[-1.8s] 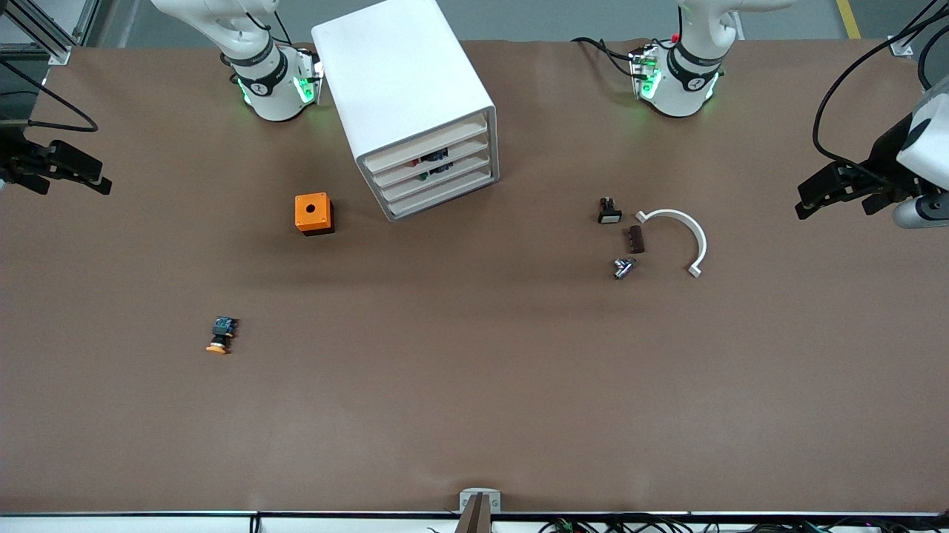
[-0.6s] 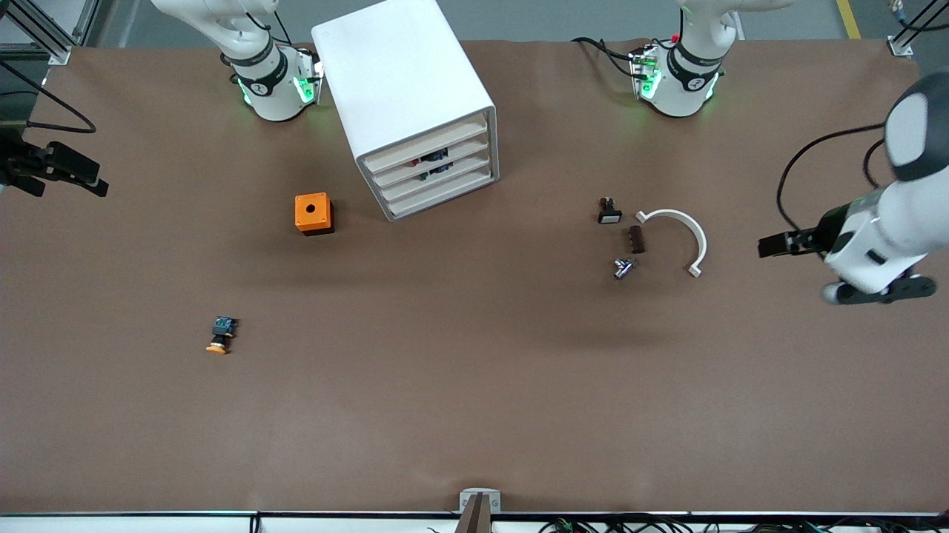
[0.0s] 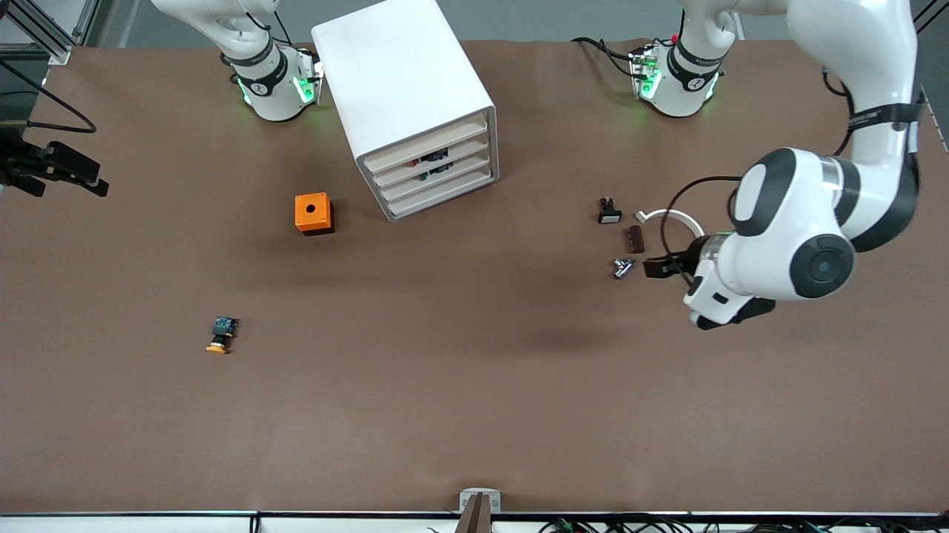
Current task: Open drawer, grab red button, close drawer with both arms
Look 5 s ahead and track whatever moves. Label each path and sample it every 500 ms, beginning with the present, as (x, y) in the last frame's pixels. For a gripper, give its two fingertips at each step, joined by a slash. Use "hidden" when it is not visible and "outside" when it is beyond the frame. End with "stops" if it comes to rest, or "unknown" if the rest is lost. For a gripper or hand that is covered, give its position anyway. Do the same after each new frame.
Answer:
white drawer: (414, 113) (414, 113) (414, 113) (414, 113) (414, 113) (414, 113) (414, 113) (418, 125) (425, 147) (437, 174) (440, 181)
red push button: (429, 155) (429, 155) (429, 155) (429, 155) (429, 155) (429, 155) (429, 155) (434, 167) (442, 187) (455, 214) (456, 221)
robot's left gripper: (652, 264)/(697, 251) (555, 256)/(586, 224) (512, 242)/(526, 201) (492, 221)/(495, 188) (475, 188)/(475, 167) (467, 162)/(466, 144) (464, 136)/(464, 132) (465, 140)/(465, 138) (478, 174)/(478, 171) (491, 199)/(491, 196) (490, 212)/(493, 194)
robot's right gripper: (44, 189)/(103, 188) (47, 189)/(106, 188) (46, 191)/(105, 189) (44, 191)/(104, 189) (41, 191)/(101, 189) (41, 191)/(101, 188) (41, 191)/(100, 188) (39, 191)/(99, 189) (59, 210)/(116, 207) (79, 236)/(134, 235) (95, 233)/(147, 239)

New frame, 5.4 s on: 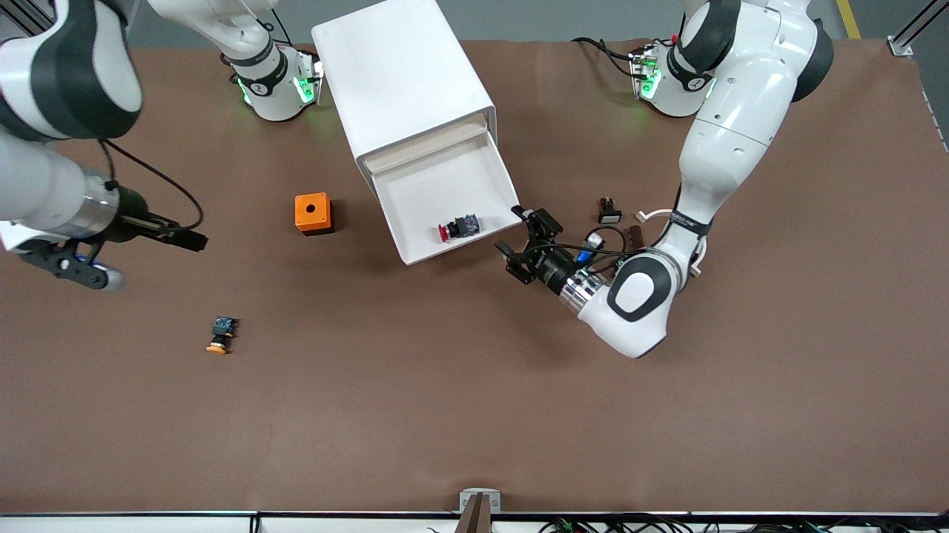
robot's left gripper: (497, 242)/(512, 209) (508, 278)/(530, 239) (516, 296)/(545, 263) (540, 310)/(578, 285) (549, 323)/(590, 300) (550, 324)/(591, 301) stops
robot's right gripper: (156, 222)/(204, 241) (241, 202)/(282, 231) (308, 193)/(342, 228) (365, 195)/(393, 232) (406, 196)/(431, 233) (424, 213)/(446, 249) (436, 206)/(457, 242) (439, 207)/(459, 243) (446, 206)/(465, 241) stops

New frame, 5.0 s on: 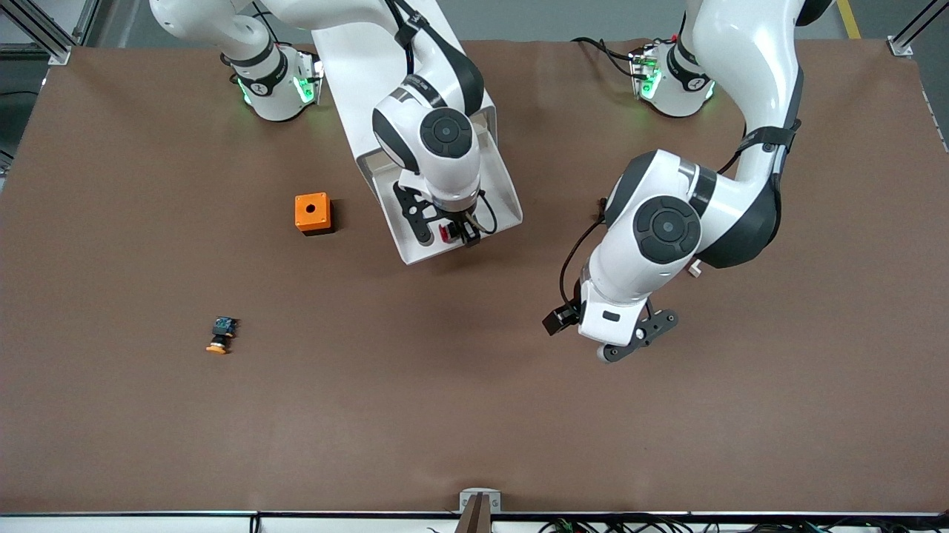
white drawer: (442, 187) (442, 187) (442, 187) (442, 187) (442, 187) (442, 187) (440, 181) (433, 164) (427, 148) (421, 133) (416, 118)
red push button: (458, 228) (457, 228) (445, 233) (431, 238) (393, 257) (340, 286) (299, 307) (282, 313) (266, 319) stops
robot's left gripper: (555, 327)/(596, 303) (555, 326)/(596, 303) (555, 326)/(596, 303) (544, 316)/(585, 294) (509, 291)/(551, 274) (478, 276)/(518, 261) (457, 261)/(496, 248) (434, 238)/(474, 226) (418, 218)/(457, 205) (409, 198)/(446, 184) (404, 187)/(439, 171)
robot's right gripper: (452, 210)/(466, 237) (457, 213)/(467, 232) (457, 218)/(465, 233) (443, 222)/(452, 238) (403, 237)/(416, 251) (340, 270)/(357, 280) (283, 297)/(301, 302) (256, 307)/(274, 311) stops

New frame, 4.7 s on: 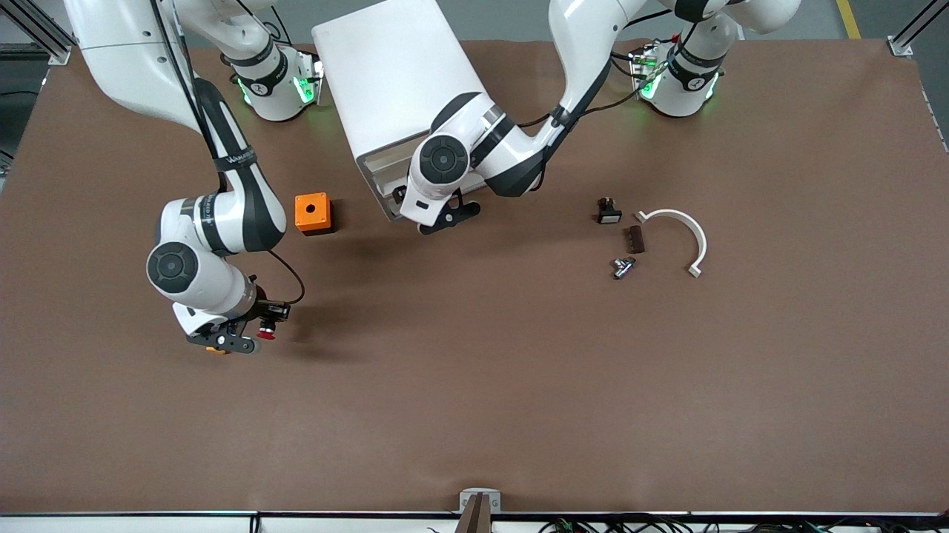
robot's left gripper: (407, 194)/(444, 179) (404, 187)/(439, 171) (407, 198)/(442, 180) (442, 240)/(477, 214) (566, 234)/(609, 212) (707, 219)/(757, 207) (758, 205)/(810, 197) (760, 201)/(808, 195) (789, 214)/(842, 208) (802, 240)/(859, 235) (802, 233)/(858, 228)
robot's right gripper: (262, 313)/(279, 316) (259, 315)/(275, 318) (261, 316)/(277, 319) (261, 317)/(277, 320) (259, 318)/(276, 321) (258, 318)/(280, 322) (244, 311)/(282, 318) (213, 292)/(257, 297) (154, 279)/(202, 283) (109, 254)/(161, 257) (67, 224)/(123, 228)

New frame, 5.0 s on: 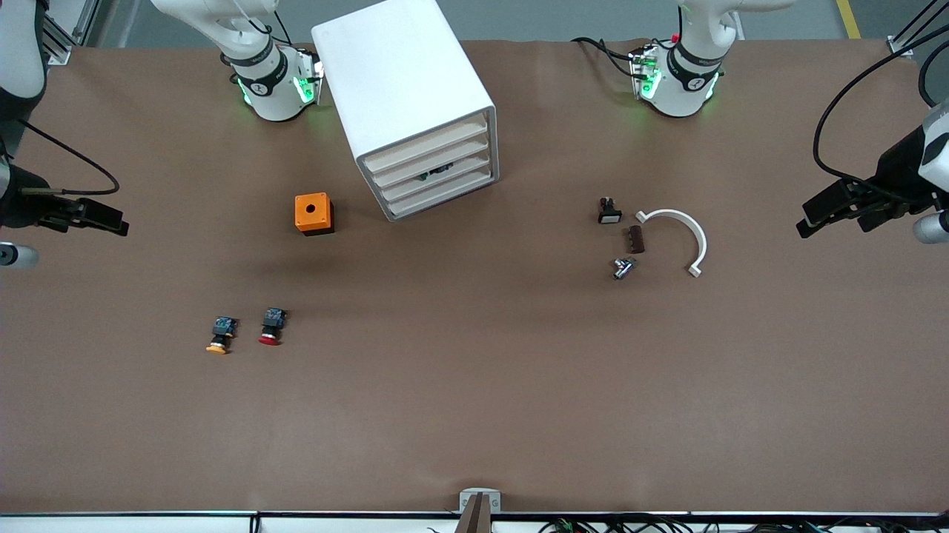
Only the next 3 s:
robot's left gripper: (802, 233)/(858, 228) (805, 231)/(863, 226) (805, 231)/(862, 225) (805, 231)/(862, 225) (805, 230)/(862, 225) (792, 211)/(852, 206) (792, 209)/(853, 206)
robot's right gripper: (67, 224)/(123, 227) (71, 222)/(127, 224) (59, 224)/(117, 226) (48, 224)/(107, 227) (35, 218)/(96, 221) (42, 217)/(98, 222) (41, 211)/(101, 213)

